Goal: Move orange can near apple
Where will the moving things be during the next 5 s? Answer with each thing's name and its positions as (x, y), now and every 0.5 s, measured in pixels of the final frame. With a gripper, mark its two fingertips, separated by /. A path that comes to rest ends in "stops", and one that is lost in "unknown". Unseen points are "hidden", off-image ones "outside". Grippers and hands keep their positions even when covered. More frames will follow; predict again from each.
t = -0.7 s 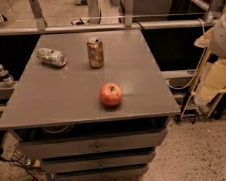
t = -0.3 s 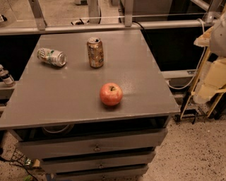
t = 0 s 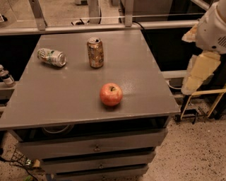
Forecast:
robot gripper: (186, 92)/(183, 39) (158, 73)/(158, 29) (148, 66)/(150, 26) (145, 66)/(147, 26) (138, 66)/(142, 28) (129, 65)/(135, 30) (115, 64)/(124, 33) (107, 63)/(116, 33) (99, 62)/(109, 32) (92, 61)/(102, 33) (87, 58)/(96, 36)

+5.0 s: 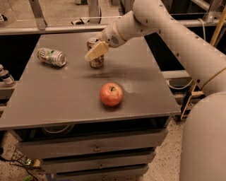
orange can: (95, 53) (95, 52) (101, 51) (109, 53) (116, 60) (121, 67) (123, 70) (123, 71) (124, 70) stops
robot gripper: (87, 58)/(96, 36) (88, 55)/(95, 40) (94, 53)/(99, 40) (102, 55)/(107, 41) (108, 62)/(114, 47) (112, 68)/(119, 53) (115, 71)/(122, 57) (115, 71)/(122, 57) (116, 72)/(124, 56) (115, 75)/(128, 54) (118, 78)/(137, 50)

